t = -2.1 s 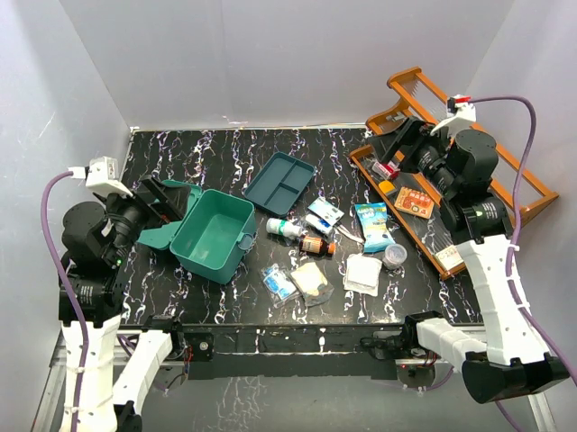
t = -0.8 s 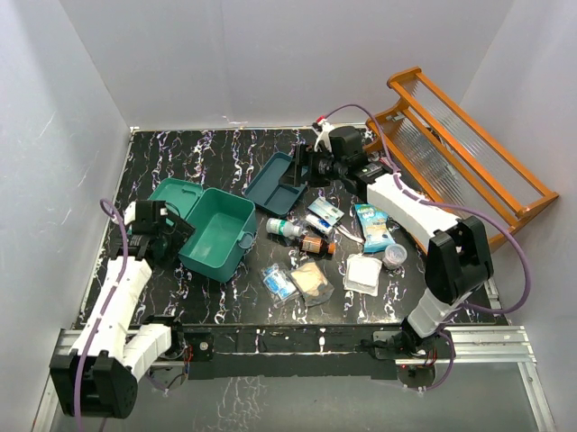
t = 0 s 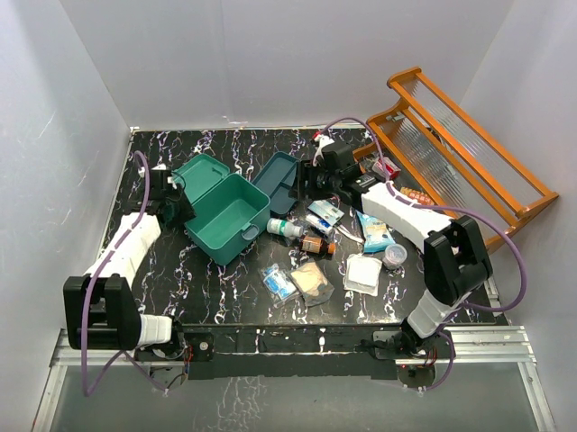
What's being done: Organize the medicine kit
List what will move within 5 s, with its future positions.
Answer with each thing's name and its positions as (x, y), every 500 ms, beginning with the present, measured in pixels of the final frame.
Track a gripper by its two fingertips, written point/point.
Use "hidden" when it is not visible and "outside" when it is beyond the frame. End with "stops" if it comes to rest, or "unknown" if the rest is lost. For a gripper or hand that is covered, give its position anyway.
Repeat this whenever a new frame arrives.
white bottle with green label: (284, 229) (284, 229) (284, 229) (284, 229) (284, 230) (286, 228) (286, 228) (284, 237) (283, 242) (280, 242) (241, 205)
robot's left gripper: (182, 220)/(191, 215) (171, 219)/(180, 215) (167, 208)/(186, 200) (188, 191)/(206, 187) (196, 191)/(213, 189) (218, 187)/(234, 190) (259, 202)/(270, 222) (272, 231)/(276, 249) (278, 242)/(279, 253) (274, 242)/(277, 254) (235, 214)/(248, 213)
robot's right gripper: (289, 194)/(305, 192) (292, 208)/(306, 205) (286, 226)/(303, 219) (291, 241)/(301, 235) (289, 237)/(296, 233) (291, 230)/(298, 226) (289, 233)/(296, 231) (286, 242)/(292, 239) (286, 246)/(292, 243) (286, 231)/(302, 225) (303, 216)/(323, 213)

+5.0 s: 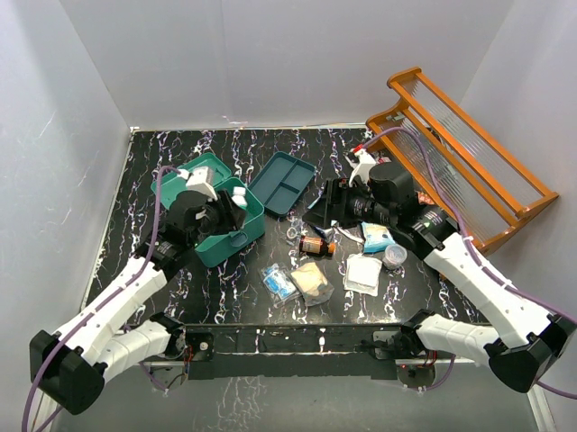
white bottle with green label: (238, 203) (231, 206) (240, 212) (245, 213) stops
robot's left gripper: (233, 213)/(245, 212) (225, 218)/(236, 210) (235, 213)/(245, 204) (240, 218)/(248, 208) (244, 225)/(256, 213) (242, 220)/(257, 207) (232, 212)/(253, 200) (221, 203)/(248, 204) (223, 202)/(250, 205) (228, 199)/(255, 202) (228, 199)/(255, 201)
robot's right gripper: (303, 216)/(323, 214) (302, 217)/(322, 216) (304, 215)/(325, 218) (305, 215)/(327, 219) (302, 214)/(323, 216) (302, 212)/(323, 215) (305, 210)/(327, 213) (330, 240)/(348, 249) (334, 233)/(344, 247) (335, 237)/(343, 254) (329, 240)/(334, 256)

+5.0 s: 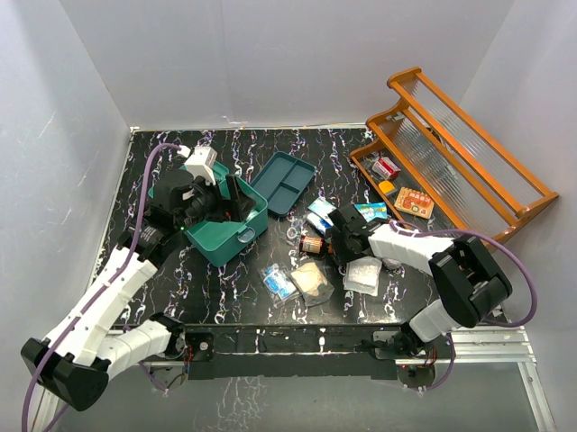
brown bottle with orange cap: (316, 246) (313, 242) (305, 228) (293, 232) (287, 248) (283, 248) (280, 243) (266, 226) (242, 198) (225, 206) (222, 215)
robot's left gripper: (228, 199)/(255, 201) (227, 202)/(254, 204) (246, 216)/(268, 217) (265, 220)/(281, 226) (276, 243)/(287, 245) (285, 253)/(292, 252) (285, 249)/(290, 250) (267, 236)/(276, 236) (241, 204)/(252, 201) (221, 214)/(230, 205) (217, 222)/(225, 212)
robot's right gripper: (328, 239)/(333, 255) (329, 241)/(333, 251) (318, 215)/(325, 222) (295, 215)/(303, 215) (287, 230)/(294, 228) (282, 229)/(288, 227) (281, 225)/(290, 223) (296, 202)/(313, 198) (313, 205)/(333, 206) (311, 208)/(330, 215) (318, 217)/(337, 226)

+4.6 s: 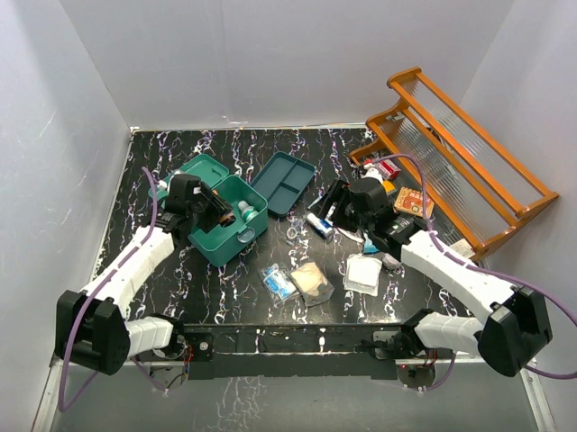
brown bottle with orange cap: (223, 209) (222, 218) (230, 218) (236, 219) stops
light blue cotton swab packet: (374, 227) (374, 227) (374, 227) (374, 227) (374, 227) (374, 227) (374, 227) (374, 227) (375, 226) (363, 218) (318, 200)
robot's left gripper: (221, 216)/(229, 207) (219, 223)/(228, 213) (233, 232)/(244, 221) (231, 224)/(247, 209) (225, 218)/(242, 203) (217, 190)/(239, 178) (217, 197)/(241, 192) (206, 213)/(234, 211) (206, 213)/(235, 209) (207, 214)/(236, 209) (230, 210)/(254, 202)
robot's right gripper: (312, 208)/(331, 216) (318, 221)/(337, 229) (320, 223)/(340, 229) (321, 223)/(340, 228) (319, 221)/(338, 226) (325, 203)/(347, 208) (342, 206)/(362, 208) (358, 229)/(374, 227) (365, 235)/(372, 234) (363, 231)/(365, 230) (318, 200)/(320, 200)

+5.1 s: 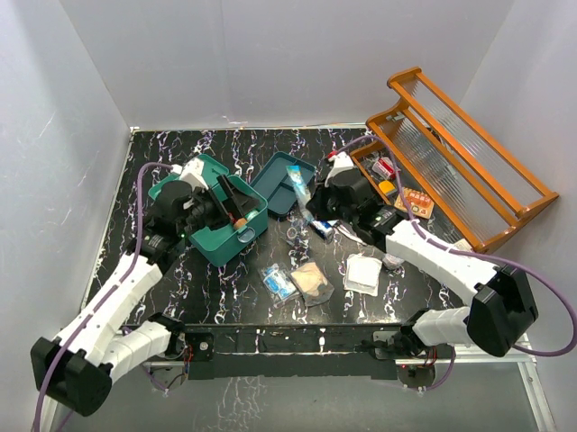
light blue cotton swab packet: (302, 193) (268, 211) (259, 214) (257, 206) (235, 194) (217, 211) (213, 214) (216, 220) (212, 229) (208, 231) (206, 228)
robot's left gripper: (237, 211)/(259, 200) (241, 203)/(261, 187) (249, 206)/(259, 194) (255, 206)/(257, 203) (239, 187)/(240, 187) (209, 207)/(211, 207) (207, 208)/(208, 208) (210, 214)/(212, 214) (210, 224)/(217, 224) (195, 222)/(215, 220) (190, 213)/(203, 211)
robot's right gripper: (306, 205)/(308, 205) (274, 228)/(276, 227) (270, 223)/(272, 221) (268, 228)/(270, 226) (267, 234)/(284, 219) (270, 227)/(288, 216) (268, 238)/(285, 228) (267, 239)/(283, 230) stops

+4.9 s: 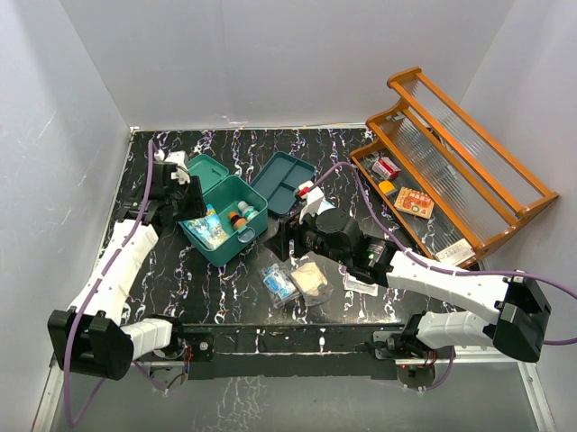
clear bag of beige gloves: (311, 282) (311, 282) (311, 282) (311, 282) (311, 282) (311, 282) (311, 282) (309, 273) (297, 238) (282, 232) (273, 228)
robot's left gripper: (190, 211)/(204, 209) (203, 225)/(212, 222) (208, 231)/(214, 229) (212, 234)/(218, 232) (212, 208)/(229, 203) (207, 201)/(227, 197) (215, 202)/(235, 198) (230, 205)/(248, 202) (248, 214)/(263, 210) (262, 228)/(272, 222) (272, 232)/(273, 231)
robot's right gripper: (265, 242)/(281, 232) (266, 244)/(283, 235) (271, 243)/(288, 235) (274, 241)/(292, 234) (290, 247)/(311, 242) (314, 275)/(330, 271) (316, 285)/(329, 281) (321, 278)/(323, 277) (306, 244)/(308, 244) (288, 235)/(290, 234) (281, 238)/(284, 237)

